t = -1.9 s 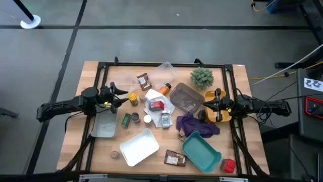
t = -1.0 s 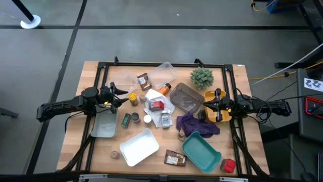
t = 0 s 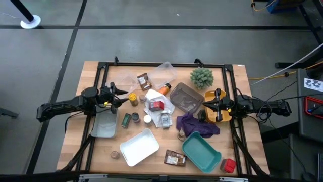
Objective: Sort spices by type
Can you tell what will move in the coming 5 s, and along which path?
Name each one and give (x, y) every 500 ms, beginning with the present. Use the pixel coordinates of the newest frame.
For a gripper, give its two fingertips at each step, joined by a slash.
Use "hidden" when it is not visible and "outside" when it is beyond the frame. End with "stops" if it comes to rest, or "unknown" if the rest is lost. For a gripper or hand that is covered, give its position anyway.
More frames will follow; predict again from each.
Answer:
robot's left gripper: (128, 93)/(129, 99) (128, 91)/(128, 97) (128, 91)/(128, 97) (128, 87)/(128, 93) (134, 89)/(135, 95) (137, 87)/(138, 93) (134, 82)/(138, 89) (130, 88)/(135, 94) (131, 92)/(136, 98) stops
robot's right gripper: (203, 104)/(203, 104) (203, 104)/(203, 103) (203, 104)/(203, 103) (203, 100)/(204, 94) stops

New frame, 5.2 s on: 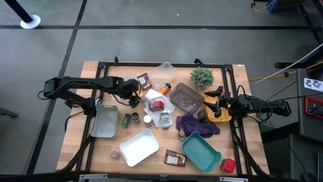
yellow-capped spice bottle: hidden (133, 100) hidden hidden hidden (125, 78) (125, 78) (125, 78) (125, 78) hidden (125, 78)
robot's left gripper: (132, 94)/(136, 100) (132, 96)/(136, 101) (135, 92)/(138, 98) (128, 78)/(132, 84) (122, 73)/(127, 77) (123, 74)/(128, 78) (122, 71)/(129, 76) (127, 65)/(133, 70) (142, 81)/(144, 89) (142, 89)/(143, 97) (143, 91)/(145, 99)

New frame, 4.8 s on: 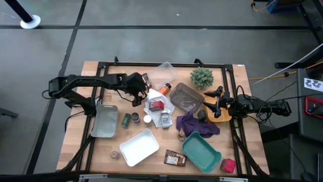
robot's left gripper: (143, 91)/(144, 99) (144, 92)/(145, 100) (143, 93)/(145, 101) (144, 94)/(145, 101) (144, 96)/(145, 100) (145, 94)/(146, 99) (150, 89)/(150, 94) (156, 73)/(157, 78) (159, 70)/(161, 74) (156, 74)/(158, 78) (156, 75)/(158, 79)

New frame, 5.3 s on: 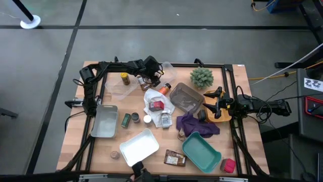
robot's left gripper: (156, 75)/(158, 79) (155, 74)/(159, 79) (152, 67)/(156, 73) (143, 68)/(146, 74) (141, 72)/(144, 77) (142, 76)/(145, 82) (144, 80)/(146, 86) (145, 82)/(147, 88) (145, 83)/(146, 86) (144, 82)/(144, 84) (145, 72)/(145, 74)

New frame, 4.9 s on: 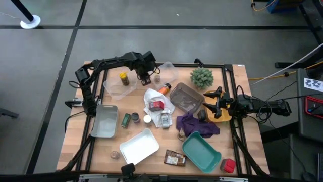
brown spice packet: (145, 78) (152, 77) (172, 85) (176, 87) (180, 88) (183, 89) (184, 89) (186, 82) (185, 84) (181, 89) (182, 91)
robot's left gripper: (145, 74)/(146, 76) (153, 72)/(154, 73) (177, 81)/(177, 82) (182, 85)/(183, 87) (184, 91)/(184, 92) (184, 91)/(184, 93) (184, 91)/(184, 93) (181, 94)/(181, 101) (178, 95)/(178, 102) stops
robot's right gripper: (203, 103)/(204, 95) (205, 93)/(208, 87) (209, 89)/(210, 83) (205, 87)/(208, 81) (193, 82)/(198, 75) (183, 86)/(187, 79) (184, 84)/(184, 84) (187, 78)/(187, 78) (185, 81)/(186, 81) (182, 83)/(182, 83) (182, 85)/(183, 83)

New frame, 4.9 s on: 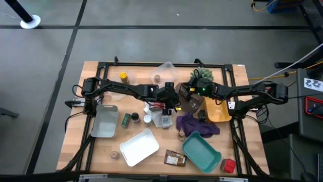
brown spice packet: (182, 91) (182, 94) (180, 97) stops
small jar of tan spice: (182, 135) (182, 135) (182, 135) (182, 135) (182, 135) (182, 135) (182, 135) (181, 133) (179, 117) (178, 96) (179, 92)
robot's left gripper: (178, 96)/(177, 102) (178, 95)/(177, 101) (175, 94)/(174, 101) (176, 112)/(173, 118) (183, 124)/(179, 130) (184, 130)/(180, 135) (186, 132)/(182, 136) (184, 132)/(184, 132) (186, 116)/(186, 116) (187, 91)/(187, 91) (187, 87)/(187, 87)
robot's right gripper: (182, 84)/(183, 83) (181, 85)/(183, 83) (183, 83)/(185, 78) (184, 97)/(186, 92) (185, 95)/(186, 91) (185, 93)/(186, 89) (184, 93)/(185, 88) (184, 93)/(186, 88) (189, 87)/(190, 82) (197, 85)/(199, 80) (198, 87)/(200, 81)

